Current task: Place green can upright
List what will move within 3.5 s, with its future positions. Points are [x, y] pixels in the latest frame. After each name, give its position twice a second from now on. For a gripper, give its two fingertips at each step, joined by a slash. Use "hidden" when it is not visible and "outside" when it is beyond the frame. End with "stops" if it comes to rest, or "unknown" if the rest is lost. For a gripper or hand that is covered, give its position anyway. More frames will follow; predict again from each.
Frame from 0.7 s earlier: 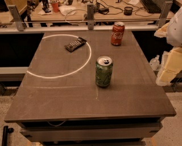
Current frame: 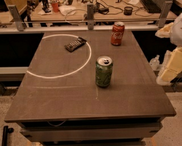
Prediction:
robot gripper: [156, 34]/[158, 82] [156, 38]/[161, 86] [156, 42]/[164, 90] [154, 46]/[162, 93] [148, 49]/[153, 94] [142, 52]/[144, 96] [132, 56]/[132, 98] [124, 59]/[123, 100]

